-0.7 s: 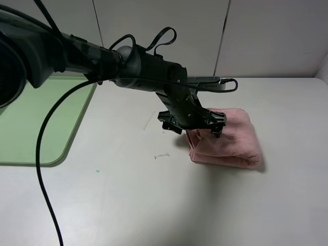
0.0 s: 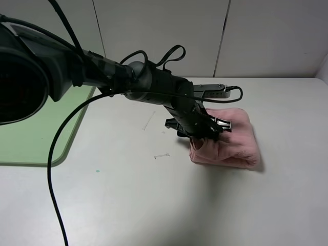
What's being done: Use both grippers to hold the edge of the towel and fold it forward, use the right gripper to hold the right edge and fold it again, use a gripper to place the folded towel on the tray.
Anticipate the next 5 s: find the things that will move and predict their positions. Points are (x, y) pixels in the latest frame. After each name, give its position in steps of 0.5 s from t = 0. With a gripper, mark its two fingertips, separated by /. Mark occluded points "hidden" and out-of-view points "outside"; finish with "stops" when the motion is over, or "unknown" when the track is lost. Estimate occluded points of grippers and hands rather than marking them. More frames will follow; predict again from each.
folded pink towel: (224, 138) (215, 143) (200, 143) (159, 128) (114, 111) (87, 106) (69, 108) (51, 109) (43, 113) stops
black robot gripper: (193, 141)/(215, 142) (190, 142)/(204, 143) (182, 136)/(189, 138) (146, 115)/(153, 116) (103, 99)/(111, 100) (75, 96)/(83, 98) (55, 99)/(64, 101) (35, 102)/(44, 104) (15, 104)/(43, 106) (3, 96)/(38, 99) (0, 92)/(28, 93)

